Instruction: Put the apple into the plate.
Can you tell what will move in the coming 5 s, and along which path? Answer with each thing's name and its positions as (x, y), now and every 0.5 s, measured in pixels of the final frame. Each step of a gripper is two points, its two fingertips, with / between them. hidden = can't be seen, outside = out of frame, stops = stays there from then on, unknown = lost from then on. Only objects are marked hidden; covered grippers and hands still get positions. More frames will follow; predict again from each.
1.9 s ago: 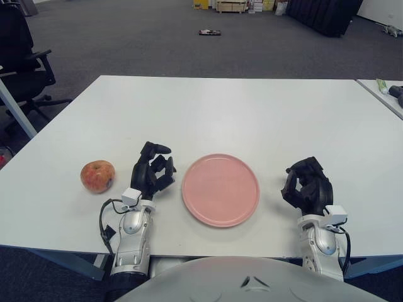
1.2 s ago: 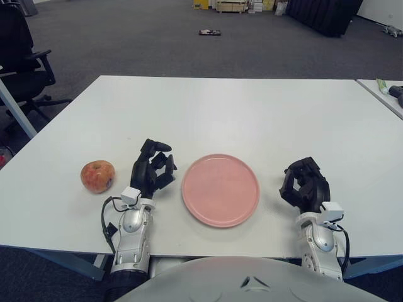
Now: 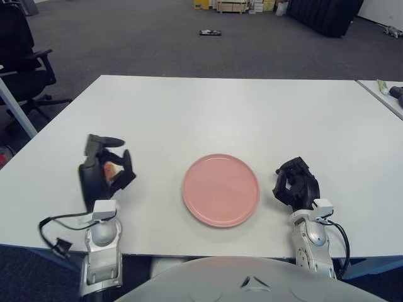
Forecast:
red apple: (98, 176) (98, 176) (100, 176) (100, 176) (100, 176) (101, 170) (101, 166) stops
left gripper: (127, 151)/(123, 143) (110, 145)/(98, 131) (105, 156)/(57, 126) (117, 159)/(73, 126) (129, 163)/(89, 126) (134, 158)/(97, 122) (134, 154)/(98, 119) (133, 153)/(101, 121) (132, 156)/(110, 130) (126, 161)/(118, 145) (121, 167)/(123, 153)
right gripper: (282, 172)/(277, 172) (280, 171)/(275, 171) (281, 171)/(276, 172) (283, 172)/(278, 173) (284, 173)/(279, 174) (286, 174)/(281, 175) (288, 175)/(283, 176) (289, 175)/(284, 177) stops

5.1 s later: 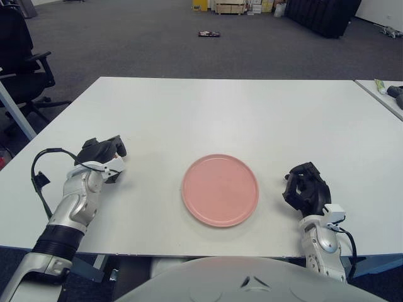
red apple: (102, 164) hidden (103, 165) (101, 164) (101, 163) (105, 164) (110, 165) hidden hidden (120, 159) (122, 159)
left gripper: (120, 169)/(124, 154) (119, 172)/(125, 157) (120, 171)/(123, 151) (120, 162)/(120, 147) (121, 159)/(121, 145) (123, 155)/(127, 142) (127, 150)/(131, 137) (131, 148)/(137, 136) (133, 155)/(131, 134) (135, 164)/(123, 132) (135, 168)/(117, 129)

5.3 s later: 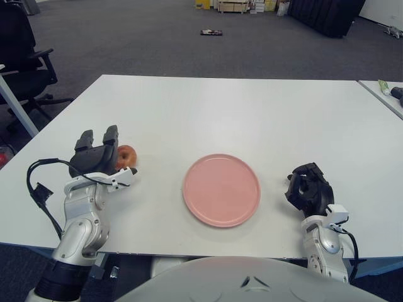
red apple: (123, 159) (123, 153) (126, 148) (132, 145) (138, 142) (143, 139) (150, 139) (157, 139) (159, 140) (161, 138) (163, 135)
left gripper: (135, 171)/(114, 127) (132, 167)/(110, 127) (132, 161)/(110, 124) (137, 159)/(116, 123) (143, 156)/(124, 122) (149, 153)/(132, 121) (154, 152)/(144, 123) (159, 153)/(157, 126) (159, 153)/(162, 128) (160, 152)/(164, 127) (162, 148)/(165, 124)

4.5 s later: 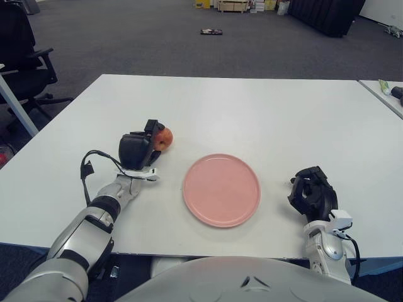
red apple: (161, 138) (163, 135) (166, 129) (176, 118) (193, 122) (214, 139) (219, 160) (215, 171) (215, 174) (216, 178) (217, 180)
pink plate: (221, 190) (221, 190) (221, 190) (221, 190) (221, 190) (221, 190) (221, 190) (221, 191) (221, 195) (222, 200) (222, 203)
left gripper: (160, 152)/(164, 127) (162, 148)/(165, 124) (165, 142)/(168, 118) (175, 134)/(179, 109) (191, 138)/(196, 114) (207, 154)/(220, 132) (209, 172)/(229, 152) (205, 181)/(226, 160) (205, 186)/(226, 162) (206, 191)/(226, 164) (206, 190)/(224, 157)

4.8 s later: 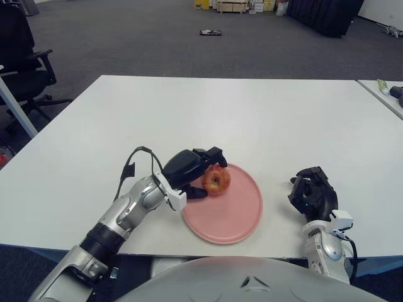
left gripper: (206, 194)/(225, 165) (206, 184)/(222, 146) (205, 174)/(218, 128) (202, 163)/(211, 114) (187, 153)/(194, 121) (171, 143)/(176, 127) (164, 137)/(167, 131) (171, 138)/(171, 132) (178, 139)/(175, 134) stops
right gripper: (298, 178)/(292, 181) (298, 175)/(291, 178) (297, 172)/(290, 175) (296, 169)/(290, 172) (295, 167)/(289, 169) (294, 165)/(289, 167) (293, 163)/(288, 164) (290, 160)/(285, 161) (287, 157)/(283, 158) (287, 155)/(283, 157) (287, 153)/(283, 155)

